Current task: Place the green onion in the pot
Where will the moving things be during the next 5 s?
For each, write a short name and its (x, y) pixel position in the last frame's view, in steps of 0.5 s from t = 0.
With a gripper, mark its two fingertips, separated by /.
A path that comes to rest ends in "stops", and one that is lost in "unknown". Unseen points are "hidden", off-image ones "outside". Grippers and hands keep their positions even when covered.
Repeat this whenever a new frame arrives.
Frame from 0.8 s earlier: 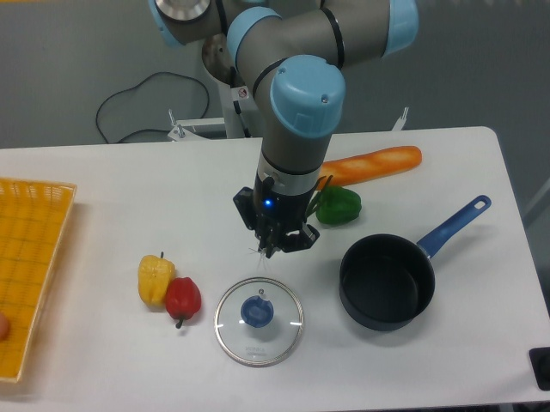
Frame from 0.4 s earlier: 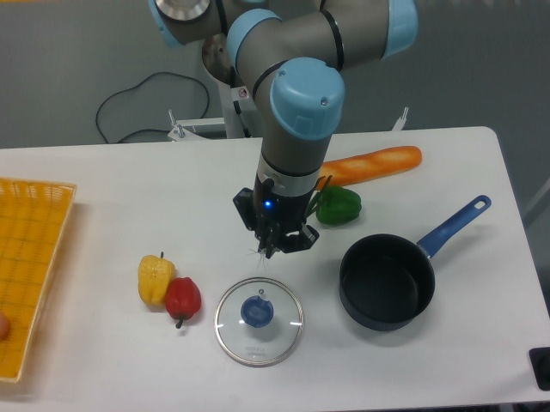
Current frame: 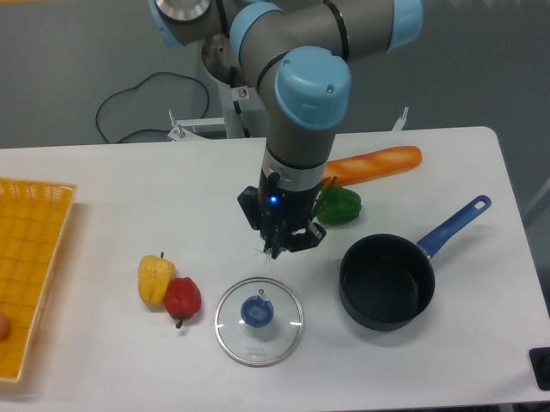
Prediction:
green onion: (298, 221) (309, 239) (341, 247) (366, 250) (386, 252) (399, 256) (398, 267) (395, 276) (390, 279) (386, 280) (382, 281)
gripper: (277, 252)/(270, 248) (293, 268)/(286, 265) (322, 275)/(314, 272) (351, 277)/(342, 275) (392, 280)/(382, 278) (408, 285)/(398, 283) (409, 297)/(399, 296) (396, 301)/(385, 299) (390, 304)/(380, 302) (382, 311)/(371, 308) (381, 313)/(369, 309)

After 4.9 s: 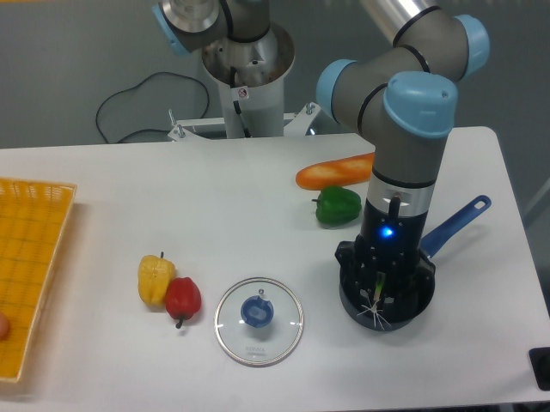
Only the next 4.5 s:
green onion: (382, 281) (381, 281) (380, 282) (373, 295) (365, 310) stops
gripper: (380, 313)/(369, 309) (379, 312)/(368, 308) (379, 312)/(367, 309) (384, 313)/(359, 305) (395, 313)/(347, 296) (373, 303)/(321, 282) (340, 293)/(294, 271) (321, 280)/(279, 254) (304, 259)/(264, 231) (299, 232)/(259, 205)

